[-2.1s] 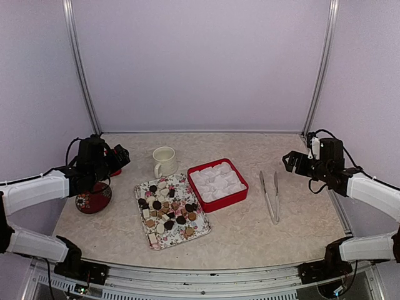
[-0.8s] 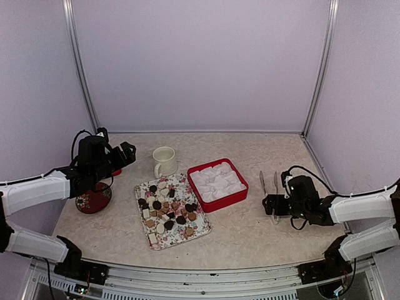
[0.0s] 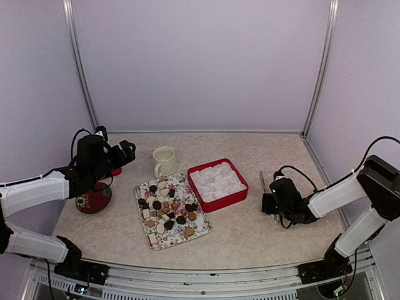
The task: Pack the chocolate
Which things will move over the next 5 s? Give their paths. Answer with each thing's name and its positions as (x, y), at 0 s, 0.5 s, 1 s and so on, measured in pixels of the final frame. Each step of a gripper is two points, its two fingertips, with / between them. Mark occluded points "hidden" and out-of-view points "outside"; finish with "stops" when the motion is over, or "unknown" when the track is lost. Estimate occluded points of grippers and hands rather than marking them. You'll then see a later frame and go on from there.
metal tongs with white handle: (271, 197) (271, 197) (271, 197) (273, 196) (275, 193) (277, 185) (266, 166) (243, 167) (227, 189) (218, 208) (227, 221)
robot's left gripper: (115, 156)/(134, 146) (115, 156)/(134, 146) (116, 157)/(135, 147) (116, 157)/(135, 147) (116, 157)/(135, 147) (117, 156)/(135, 146) (118, 157)/(137, 147) (118, 157)/(136, 147) (116, 159)/(134, 149) (119, 164)/(136, 155) (122, 166)/(139, 158)
robot's right gripper: (262, 199)/(277, 199) (271, 189)/(282, 189) (265, 203)/(286, 203) (264, 200)/(280, 201) (269, 201)/(277, 201) (273, 186)/(280, 186) (263, 168)/(270, 166) (240, 173)/(246, 168) (222, 198)/(226, 189) (217, 216)/(220, 206) (228, 229)/(231, 219)

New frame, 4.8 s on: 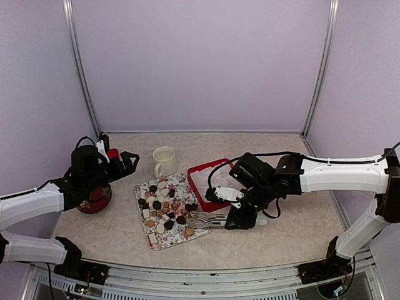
metal tongs with white handle: (227, 221) (226, 223) (224, 227) (225, 228) (225, 221) (226, 192) (227, 172) (227, 173) (225, 179) (224, 180) (223, 174)
caramel chocolate piece: (189, 231) (189, 231) (191, 231) (196, 229) (195, 220) (195, 187) (197, 164) (200, 165) (199, 174) (196, 179) (194, 181)
robot's right gripper: (226, 228)/(229, 218) (226, 231)/(230, 221) (224, 234)/(227, 224) (224, 235)/(227, 225) (223, 232)/(226, 224) (218, 215)/(220, 208) (228, 170)/(233, 165) (225, 178)/(230, 173) (223, 185)/(228, 181) (223, 186)/(228, 180) (225, 179)/(230, 173)

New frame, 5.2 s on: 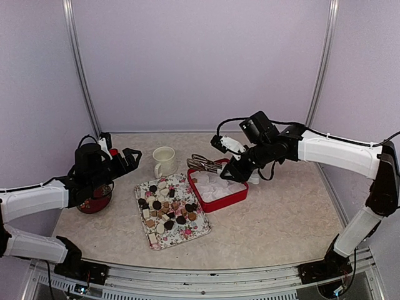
metal tongs with white handle: (223, 171) (208, 194) (205, 202) (203, 203) (201, 203) (200, 203) (205, 196) (233, 170) (234, 170) (234, 173) (232, 170)
brown chocolate piece: (175, 205) (175, 205) (175, 205) (175, 205) (175, 205) (174, 203) (178, 194) (209, 163) (211, 164) (212, 170) (212, 174)
robot's right gripper: (221, 177)/(226, 170) (208, 202)/(212, 194) (204, 208)/(208, 201) (201, 211)/(206, 204) (200, 211)/(205, 204) (198, 210)/(201, 205) (201, 198)/(204, 193) (231, 173)/(236, 169) (233, 174)/(237, 171) (233, 179)/(238, 174) (232, 179)/(237, 174)

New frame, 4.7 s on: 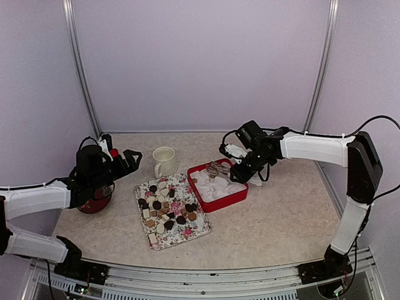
metal tongs with white handle: (234, 174) (231, 166) (217, 176) (215, 194) (213, 205) (212, 211) (209, 212) (206, 210) (216, 182) (237, 165) (246, 164)
square caramel chocolate piece: (184, 212) (184, 212) (184, 212) (184, 212) (184, 212) (184, 212) (183, 211) (181, 209) (189, 176) (214, 156) (225, 155)
robot's right gripper: (232, 179)/(238, 174) (228, 171)/(234, 166) (215, 182)/(220, 175) (212, 202)/(217, 195) (209, 212)/(215, 207) (208, 218)/(215, 212) (206, 219)/(213, 212) (203, 216)/(208, 211) (209, 193)/(214, 189) (239, 165)/(244, 162) (244, 169)/(249, 166)

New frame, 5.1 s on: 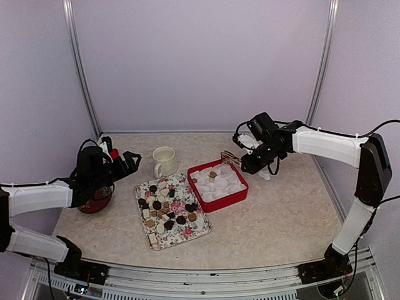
metal tongs with white handle: (246, 166) (244, 168) (243, 166) (242, 160) (241, 157) (231, 165) (219, 175) (216, 196) (212, 210) (212, 216) (210, 220)
square caramel chocolate piece: (225, 157) (224, 163) (225, 170) (225, 171) (225, 171) hidden hidden (225, 171) (225, 171) hidden hidden
robot's right gripper: (244, 169)/(248, 166) (241, 172)/(247, 168) (241, 172)/(247, 167) (240, 163)/(247, 159) (239, 162)/(245, 157) (232, 167)/(237, 162) (217, 182)/(222, 175) (213, 207)/(217, 199) (211, 218)/(215, 209) (211, 224)/(216, 213) (210, 229)/(214, 217)

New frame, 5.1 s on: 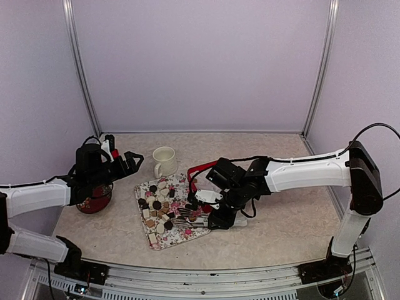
metal tongs with white handle: (209, 220) (210, 217) (210, 219) (211, 211) (217, 187) (233, 179) (232, 188) (231, 187) (227, 172) (213, 181) (203, 187)
round dark chocolate piece: (181, 220) (181, 220) (181, 220) (181, 211) (185, 182) (205, 173) (205, 183) (206, 188) (206, 188) hidden hidden
robot's right gripper: (209, 228)/(213, 217) (210, 224)/(214, 213) (209, 227)/(212, 217) (210, 224)/(212, 216) (220, 184)/(224, 178) (232, 185)/(237, 180) (231, 193)/(235, 188) (230, 193)/(235, 187) (226, 178)/(232, 172) (208, 189)/(213, 182) (200, 194)/(205, 186)

